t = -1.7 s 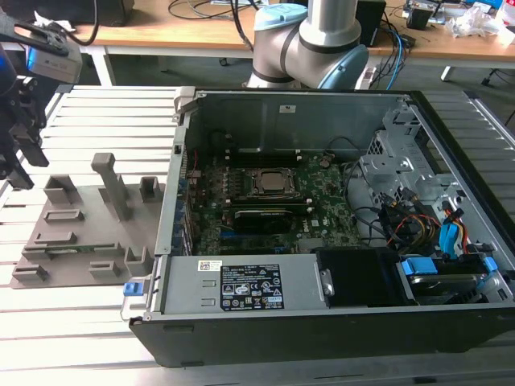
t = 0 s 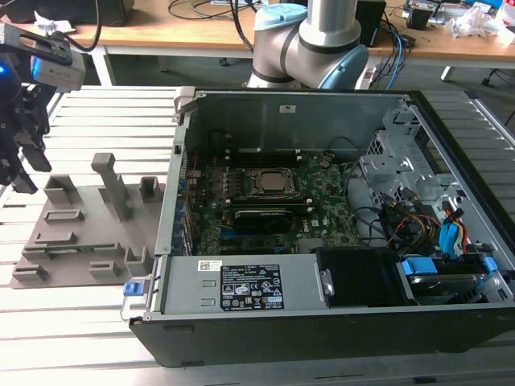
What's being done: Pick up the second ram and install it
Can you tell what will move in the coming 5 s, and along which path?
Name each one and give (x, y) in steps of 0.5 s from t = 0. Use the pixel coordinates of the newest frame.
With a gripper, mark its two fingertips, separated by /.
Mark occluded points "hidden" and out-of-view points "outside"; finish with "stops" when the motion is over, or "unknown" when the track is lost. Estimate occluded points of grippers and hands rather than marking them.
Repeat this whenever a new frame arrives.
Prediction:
gripper: (51, 185)/(40, 205) (52, 187)/(41, 207) (53, 189)/(42, 208) (54, 190)/(43, 210) (55, 192)/(44, 211) (56, 193)/(45, 212) (57, 194)/(46, 214) (57, 196)/(47, 215) (58, 197)/(48, 216) stops

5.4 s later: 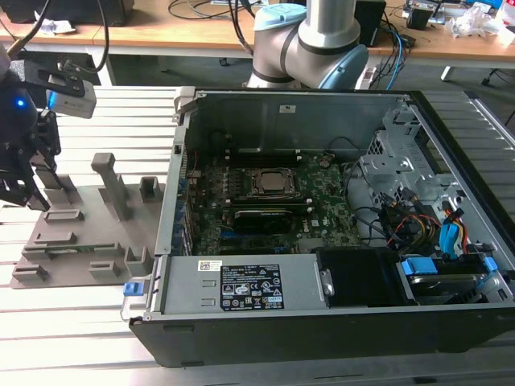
gripper: (61, 201)/(51, 221) (62, 203)/(52, 222) (63, 204)/(53, 223) (64, 205)/(54, 225) (65, 206)/(55, 226) (65, 208)/(56, 227) (66, 209)/(57, 228) (68, 211)/(58, 230) (69, 213)/(59, 231) stops

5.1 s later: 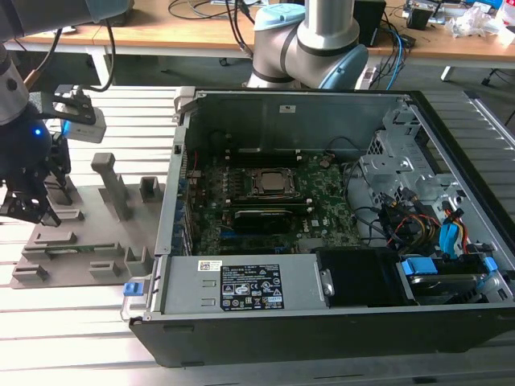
gripper: (70, 215)/(61, 234) (71, 217)/(62, 235) (72, 218)/(63, 237) (74, 220)/(65, 239) (73, 225)/(66, 243) (74, 225)/(67, 244) (77, 225)/(70, 244) (76, 226)/(70, 245) (77, 229)/(71, 247) stops

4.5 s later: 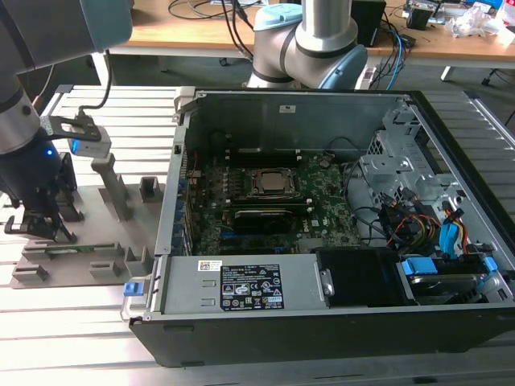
gripper: (78, 230)/(72, 249) (79, 232)/(73, 250) (80, 234)/(74, 252) (81, 235)/(75, 253) (82, 236)/(76, 254) (83, 239)/(78, 257) (79, 242)/(74, 260) (81, 246)/(76, 263) (81, 248)/(75, 265) (81, 248)/(75, 265) (79, 254)/(78, 259)

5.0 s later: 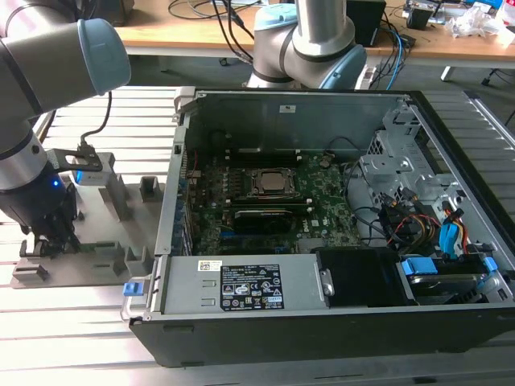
green RAM stick: (71, 249) (71, 249) (71, 249) (71, 249) (70, 247) (69, 246) (67, 244) (66, 243) (65, 241) (64, 239) (62, 236)
gripper: (79, 254)/(78, 259) (79, 256)/(78, 258) (79, 256)/(78, 258) (79, 256)/(78, 258) (78, 255)/(78, 257) (77, 254)/(77, 256) (76, 251)/(75, 253) (74, 250)/(74, 252) (72, 247)/(72, 249) (71, 246)/(71, 248) (70, 244)/(69, 246)

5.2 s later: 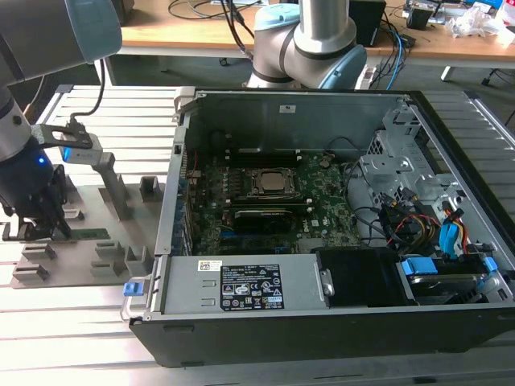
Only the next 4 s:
green RAM stick: (62, 236) (61, 234) (59, 232) (58, 229) (57, 228) stops
gripper: (70, 244)/(69, 246) (69, 242)/(68, 244) (68, 241)/(67, 243) (66, 238)/(65, 240) (64, 236)/(63, 238) stops

